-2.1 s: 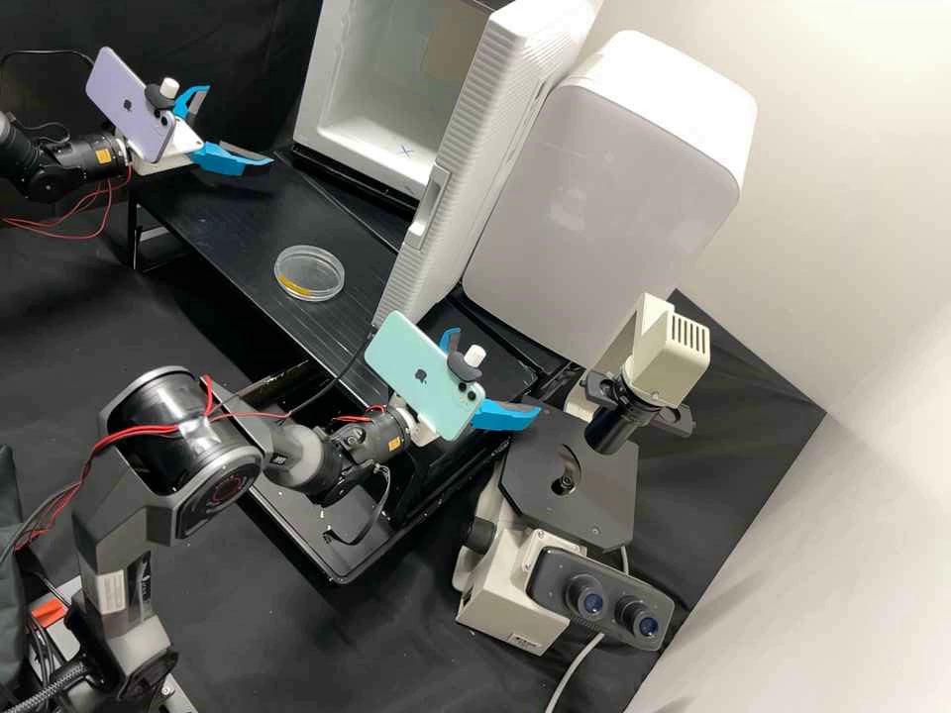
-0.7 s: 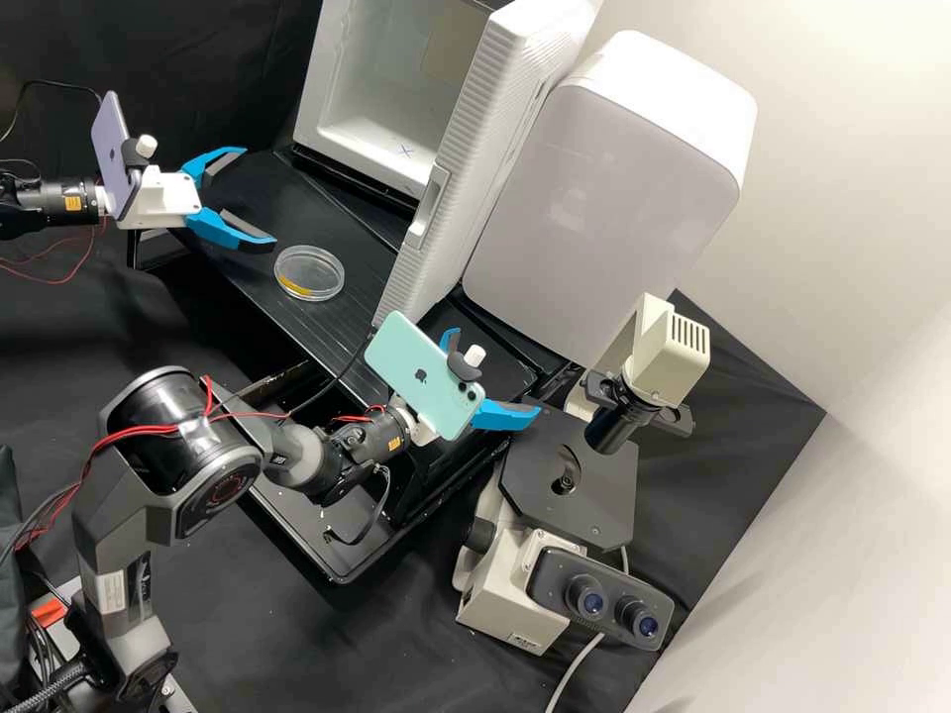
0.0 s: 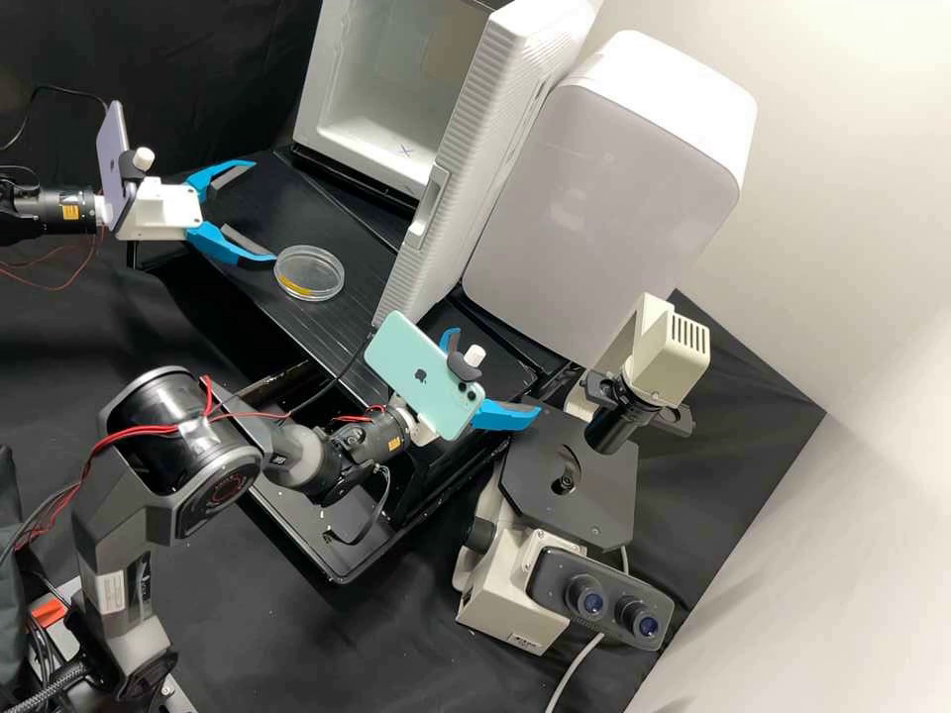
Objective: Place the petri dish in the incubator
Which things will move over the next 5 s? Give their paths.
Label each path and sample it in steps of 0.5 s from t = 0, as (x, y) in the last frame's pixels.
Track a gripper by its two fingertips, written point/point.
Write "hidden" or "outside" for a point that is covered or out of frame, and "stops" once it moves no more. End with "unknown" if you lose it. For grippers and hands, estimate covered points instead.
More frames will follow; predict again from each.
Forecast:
robot's left gripper: (263, 260)/(241, 170) (264, 279)/(248, 189) (272, 298)/(259, 212) (279, 300)/(268, 230) (286, 302)/(276, 232) (298, 303)/(291, 242) (300, 306)/(294, 244) (303, 310)/(300, 248) (305, 314)/(303, 250) (316, 297)/(314, 268) (316, 295)/(314, 267)

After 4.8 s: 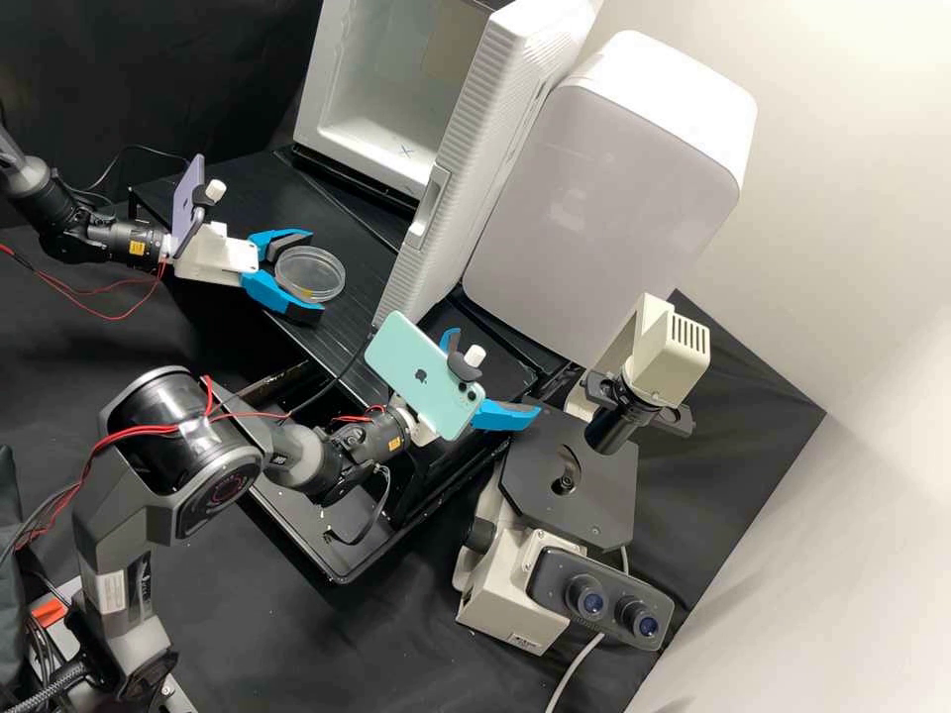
clear petri dish: (309, 273) (309, 273) (309, 273) (309, 273) (309, 273) (311, 272) (311, 272) (311, 272) (290, 241) (275, 219) (272, 212)
robot's left gripper: (316, 295)/(314, 267) (316, 295)/(314, 267) (316, 294)/(314, 266) (316, 294)/(314, 266) (316, 295)/(314, 266) (317, 289)/(313, 262) (317, 289)/(313, 262) (317, 286)/(312, 258) (290, 244)/(285, 216) (282, 233)/(274, 195) (280, 229)/(272, 191)

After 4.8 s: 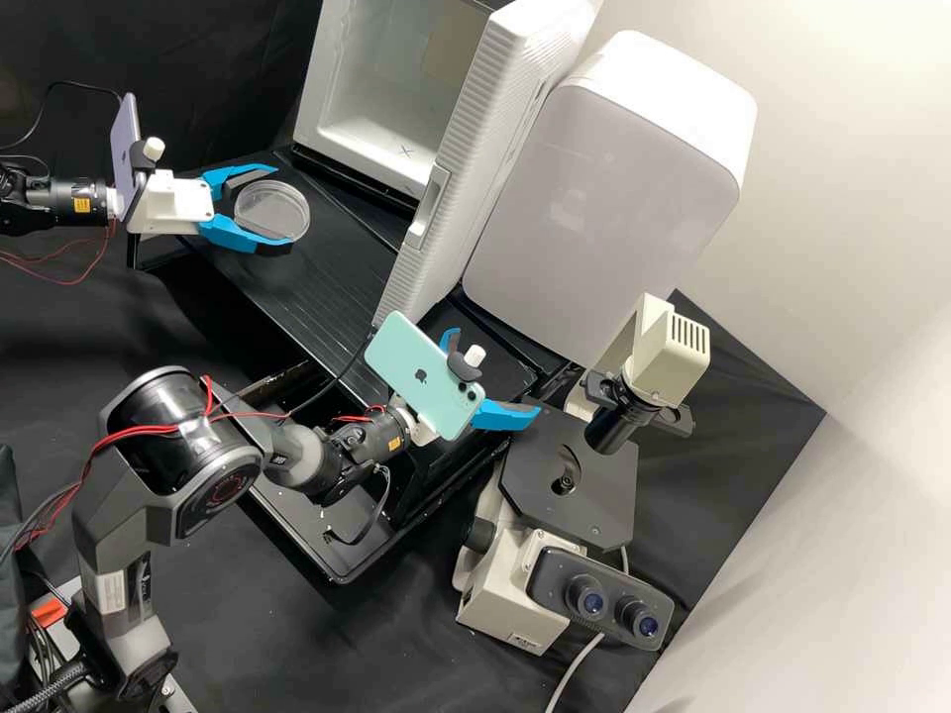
clear petri dish: (272, 212) (272, 212) (282, 197) (306, 157) (332, 135) (358, 138) (380, 136) (395, 130) (410, 129) (419, 132) (416, 136)
robot's left gripper: (280, 229)/(272, 191) (280, 229)/(272, 191) (319, 194)/(308, 159) (330, 142)/(313, 113) (344, 142)/(323, 116) (375, 140)/(351, 113) (400, 144)/(375, 116) (412, 138)/(384, 108) (425, 134)/(395, 106) (446, 146)/(417, 123) (447, 147)/(418, 128)

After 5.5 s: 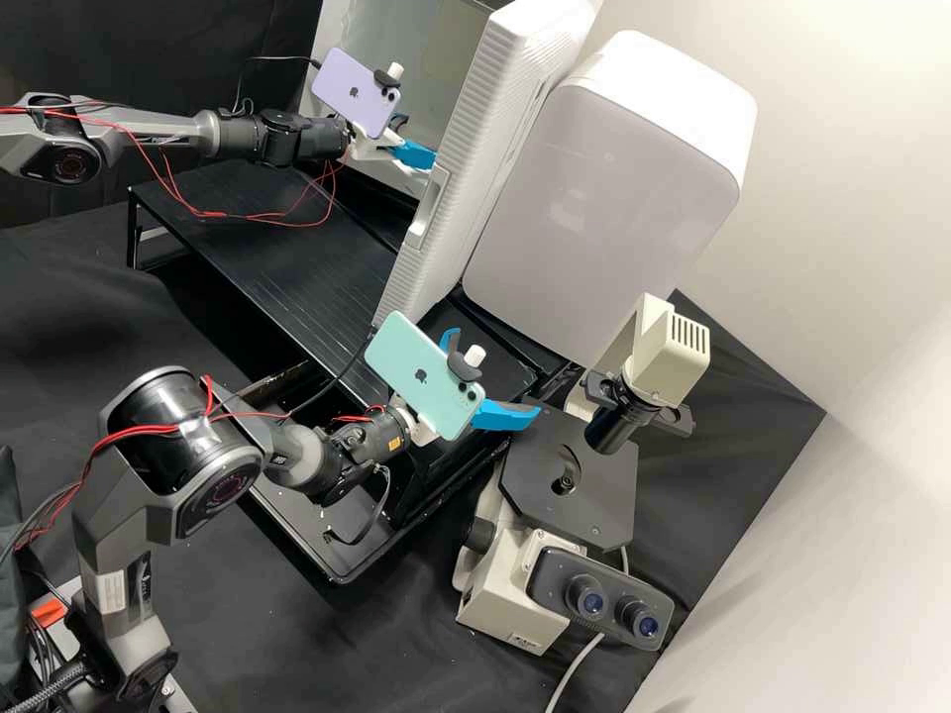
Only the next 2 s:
robot's left gripper: (439, 152)/(409, 132) (435, 148)/(405, 129) (443, 163)/(374, 117) (442, 166)/(375, 117) (437, 172)/(372, 117)

